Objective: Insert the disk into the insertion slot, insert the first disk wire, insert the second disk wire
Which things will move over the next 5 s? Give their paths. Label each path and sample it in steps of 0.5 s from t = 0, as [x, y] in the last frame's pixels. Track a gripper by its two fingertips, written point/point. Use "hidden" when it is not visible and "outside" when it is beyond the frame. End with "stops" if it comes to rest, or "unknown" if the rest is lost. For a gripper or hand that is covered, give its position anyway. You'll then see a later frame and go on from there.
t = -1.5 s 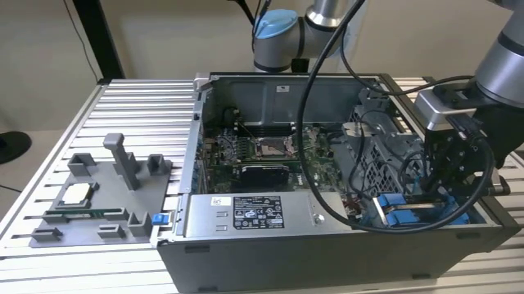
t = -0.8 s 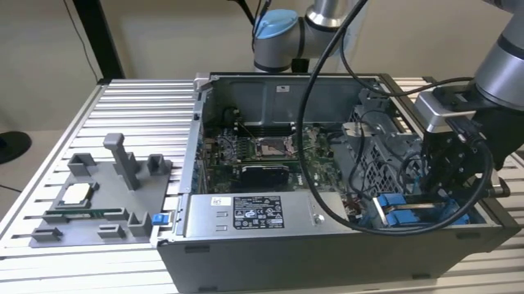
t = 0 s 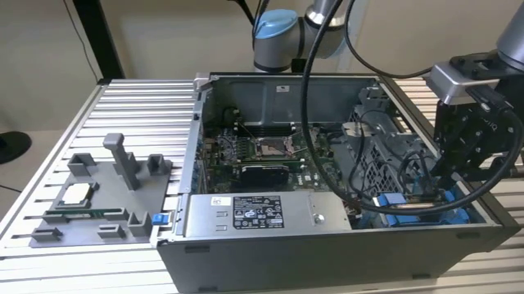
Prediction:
gripper: [430, 150]/[466, 198] [430, 150]/[466, 198] [434, 150]/[470, 198] [436, 149]/[473, 197] [440, 149]/[478, 196] [443, 148]/[483, 196] [445, 147]/[484, 195] [443, 147]/[482, 194] [442, 145]/[480, 193] [454, 172]/[454, 172] [454, 172]/[454, 172]

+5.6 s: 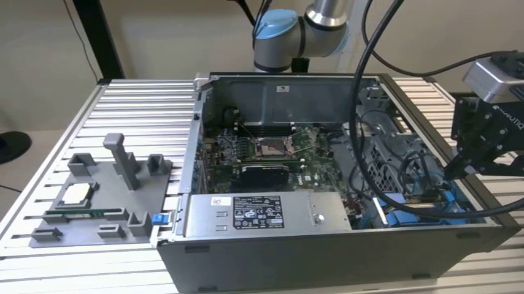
black disk cable with blue connector: [421, 163] [418, 162] [412, 160] [406, 159] [406, 161] stops
gripper: [454, 172]/[454, 172] [449, 170]/[449, 170] [439, 170]/[439, 170] [431, 170]/[431, 170] [430, 173]/[430, 173] [431, 179]/[431, 179] [429, 179]/[429, 179] [427, 176]/[427, 176] [429, 180]/[429, 180] [426, 180]/[426, 180] [424, 180]/[424, 180]

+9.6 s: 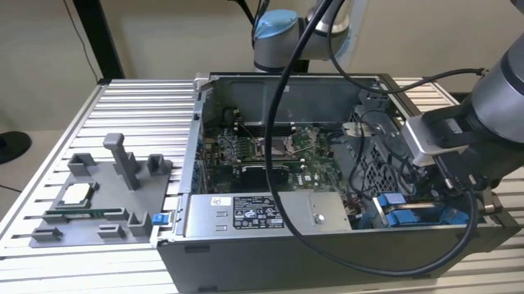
gripper: [425, 188]/[425, 188] [425, 189]/[425, 189] [425, 190]/[425, 190] [424, 190]/[424, 190] [424, 190]/[424, 190] [424, 190]/[424, 190] [423, 192]/[423, 192] [423, 192]/[423, 192] [414, 163]/[442, 217] [421, 152]/[451, 208] [427, 142]/[459, 199]

